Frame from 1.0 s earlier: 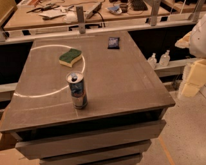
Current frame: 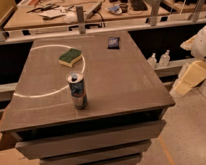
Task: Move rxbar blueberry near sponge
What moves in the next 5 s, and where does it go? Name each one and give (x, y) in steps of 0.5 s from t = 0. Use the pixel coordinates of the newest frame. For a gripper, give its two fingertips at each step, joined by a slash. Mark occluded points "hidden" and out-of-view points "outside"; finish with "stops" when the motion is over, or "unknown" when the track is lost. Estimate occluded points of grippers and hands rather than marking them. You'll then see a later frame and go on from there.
robot gripper with yellow fingers: (173, 95)/(181, 46) (166, 86)/(184, 45) (159, 78)/(187, 45) (146, 73)/(175, 44) (140, 69)/(171, 42) (135, 65)/(167, 41) (127, 58)/(160, 37) (119, 52)/(153, 35) (115, 50)/(147, 36) (109, 48)/(139, 36) (103, 49)/(132, 37)

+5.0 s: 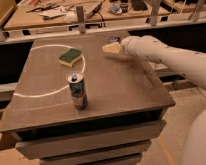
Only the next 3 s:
robot gripper with yellow fingers: (103, 49)/(132, 37) (101, 50)/(128, 39) (102, 49)/(127, 40) (105, 48)/(124, 41) (112, 45)/(119, 42) (114, 36)/(119, 35) (114, 32)/(121, 31)

